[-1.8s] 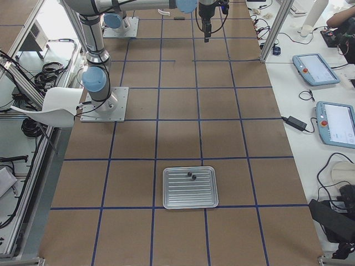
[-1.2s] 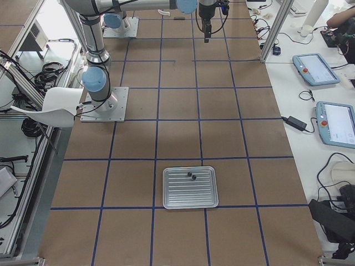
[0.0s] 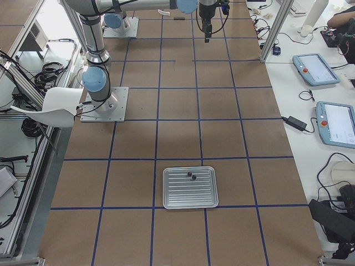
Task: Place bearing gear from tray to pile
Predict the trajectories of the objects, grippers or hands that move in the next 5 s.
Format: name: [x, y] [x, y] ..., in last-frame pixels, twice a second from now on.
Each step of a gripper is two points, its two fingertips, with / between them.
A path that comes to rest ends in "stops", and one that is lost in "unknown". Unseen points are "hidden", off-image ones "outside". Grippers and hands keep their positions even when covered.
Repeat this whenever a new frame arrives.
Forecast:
robot's right gripper: [204, 32]/[206, 43] [204, 35]/[206, 46] [204, 38]/[207, 48] [206, 54]/[214, 65] [204, 83]/[210, 97] [196, 132]/[198, 149] [198, 165]/[199, 183] [198, 169]/[196, 186] [197, 170]/[194, 187] [196, 171]/[194, 187] [195, 173]/[193, 188]

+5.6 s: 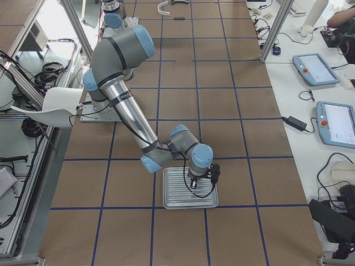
small black bearing gear: hidden hidden hidden [218, 112] [209, 91] [201, 71] [195, 55] hidden hidden hidden hidden
robot's left gripper: outside outside outside outside outside outside outside outside outside [195, 10]/[195, 17] [198, 37]/[198, 45]
robot's right gripper: [194, 178]/[193, 184] [195, 178]/[195, 182] [205, 152]/[205, 157] [219, 103]/[219, 107] [210, 68]/[209, 70] [199, 57]/[197, 59] [195, 55]/[193, 57] [201, 55]/[195, 61] [214, 67]/[209, 76] [218, 94]/[217, 106] [203, 134]/[207, 149]

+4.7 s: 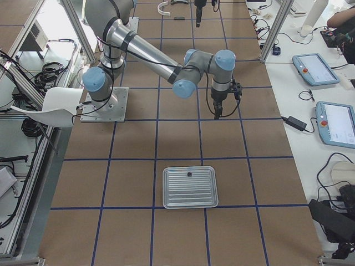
small black bearing gear: hidden hidden hidden [196, 62] [196, 62] [196, 61] [198, 54] [199, 49] hidden hidden hidden
small black bearing gear: [190, 174] hidden hidden hidden hidden hidden hidden [202, 126] [205, 92] [205, 65] [201, 63]
robot's left gripper: [196, 20]/[196, 27] [199, 43]/[199, 51] [195, 53]/[196, 62] [194, 55]/[195, 63] [194, 55]/[195, 63] [194, 57]/[194, 63] [195, 58]/[195, 60] [198, 45]/[198, 47] [196, 17]/[196, 19] [187, 3]/[186, 5] [179, 5]/[178, 6]
robot's right gripper: [215, 105]/[216, 118] [196, 146]/[201, 162] [184, 167]/[196, 180] [184, 169]/[198, 178] [185, 171]/[198, 178] [188, 173]/[192, 176] [187, 160]/[191, 163] [197, 118]/[199, 122] [207, 77]/[208, 80] [203, 59]/[202, 62] [196, 58]/[195, 61]

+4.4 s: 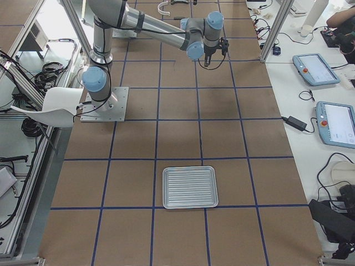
small black bearing gear: [206, 66] [202, 64] [197, 61] [196, 59] [197, 55] [198, 54] [198, 54] [198, 54] [198, 54] [198, 54] hidden
robot's left gripper: [190, 4]/[190, 5] [180, 4]/[179, 5] [179, 3]/[178, 6] outside/[193, 2] [201, 11]/[201, 17] [200, 30]/[202, 37] [198, 44]/[200, 51] [195, 50]/[198, 57] [195, 51]/[197, 57] [196, 53]/[197, 55] [198, 38]/[199, 40]
robot's right gripper: [205, 61]/[204, 64] [196, 58]/[195, 61] [196, 55]/[195, 62] [203, 48]/[200, 57] [208, 36]/[206, 46] [194, 34]/[193, 45] [192, 40]/[191, 50] stops

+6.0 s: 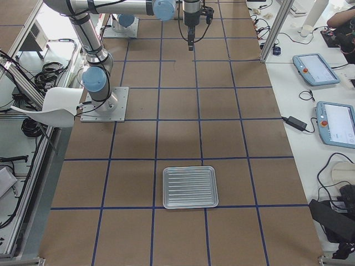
robot's left gripper: [181, 6]/[180, 8] [175, 11]/[175, 12] [174, 9]/[174, 11] [175, 10]/[175, 11] [176, 7]/[176, 10] outside/[183, 3] outside outside outside stops

